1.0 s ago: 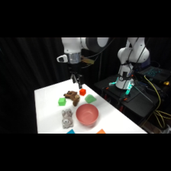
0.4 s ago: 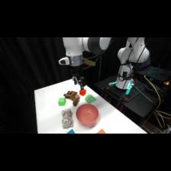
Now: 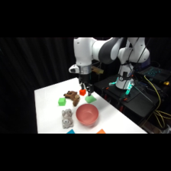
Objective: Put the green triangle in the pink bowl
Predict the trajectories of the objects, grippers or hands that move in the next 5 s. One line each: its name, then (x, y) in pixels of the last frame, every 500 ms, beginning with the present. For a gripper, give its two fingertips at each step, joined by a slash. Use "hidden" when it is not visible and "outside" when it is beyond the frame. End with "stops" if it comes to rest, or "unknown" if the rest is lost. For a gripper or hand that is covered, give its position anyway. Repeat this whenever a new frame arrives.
gripper: (83, 89)/(89, 95) (92, 90)/(98, 97) (92, 87)/(97, 93) (88, 84)/(91, 90) (89, 89)/(93, 94) (88, 90)/(92, 95) (88, 92)/(92, 96) (91, 92)/(95, 97) (90, 92)/(94, 96) (88, 93)/(92, 97) (89, 96)/(93, 100)

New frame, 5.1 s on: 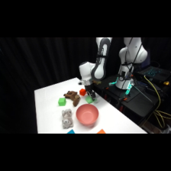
green triangular block: (91, 99) (91, 100) (92, 101) (92, 96) (89, 91) (86, 93) (84, 97) (84, 102) (85, 106) (85, 110) (85, 113)
gripper: (89, 96)/(93, 100) (90, 98)/(93, 100) (91, 99)/(93, 101) (92, 94)/(94, 97) (88, 88)/(90, 90) (84, 89)/(86, 91) (83, 93)/(85, 96) (83, 99)/(86, 102) (83, 103)/(85, 106) (81, 102)/(84, 105) (79, 99)/(86, 107)

